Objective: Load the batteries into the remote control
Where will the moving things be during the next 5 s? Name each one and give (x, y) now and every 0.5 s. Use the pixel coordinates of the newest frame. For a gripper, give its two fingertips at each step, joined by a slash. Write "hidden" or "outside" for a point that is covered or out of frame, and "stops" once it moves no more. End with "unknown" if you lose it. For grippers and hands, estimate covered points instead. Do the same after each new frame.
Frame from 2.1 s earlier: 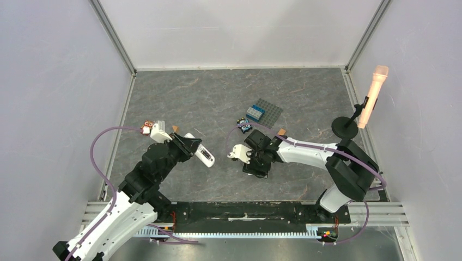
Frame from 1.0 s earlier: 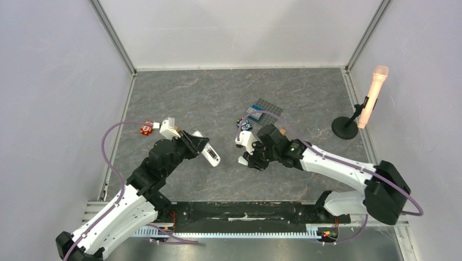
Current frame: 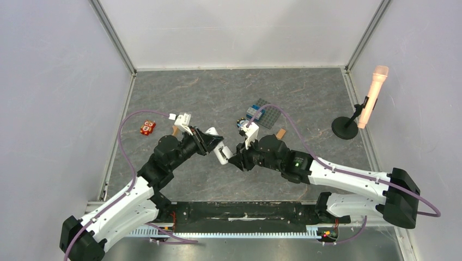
robot's right gripper: (229, 159)/(233, 156) (225, 158)/(229, 154) (227, 159)/(231, 156) (224, 158)/(228, 155) (223, 157)/(227, 154) (222, 158)/(228, 153) (221, 158)/(229, 152) (220, 156)/(231, 147) (223, 148)/(240, 138) (237, 146)/(251, 143) (229, 151)/(238, 151)

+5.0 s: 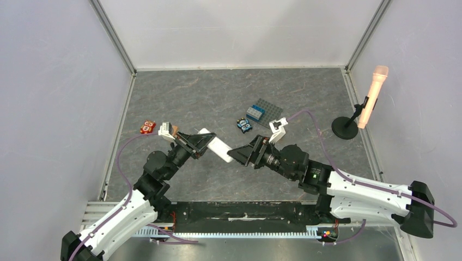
white remote control: (217, 146) (217, 146) (216, 150) (224, 161) (227, 168) (227, 170) hidden hidden hidden hidden hidden
white battery cover: (222, 150) (222, 151) (221, 154) (226, 166) (228, 174) (228, 176) hidden hidden hidden hidden hidden
robot's left gripper: (215, 135)/(214, 133) (214, 135)/(214, 134) (214, 139)/(214, 137) (228, 152)/(228, 151) (231, 158)/(232, 158) (232, 160)/(232, 160) (231, 158)/(232, 158) (209, 154)/(220, 149) (205, 158)/(217, 153) stops
robot's right gripper: (228, 151)/(238, 152) (228, 153)/(233, 154) (229, 154)/(241, 151) (227, 171)/(234, 161) (229, 175)/(233, 169) (228, 176)/(229, 175) (229, 175)/(231, 174) (255, 158)/(258, 157) (283, 151)/(286, 150) (288, 156)/(291, 154) (284, 159)/(287, 156)

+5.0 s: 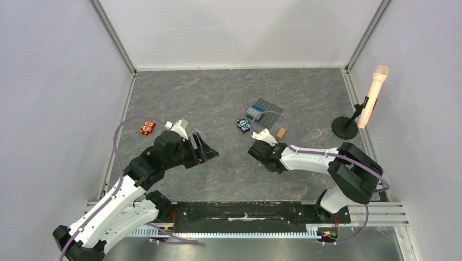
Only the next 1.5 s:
robot's left gripper: (205, 158)/(217, 153) (201, 159)/(214, 154) (182, 150)/(194, 146) (167, 159)/(178, 154)
robot's right gripper: (283, 159)/(287, 157) (268, 161)/(278, 156) (288, 138)/(310, 135) (341, 126)/(363, 132)

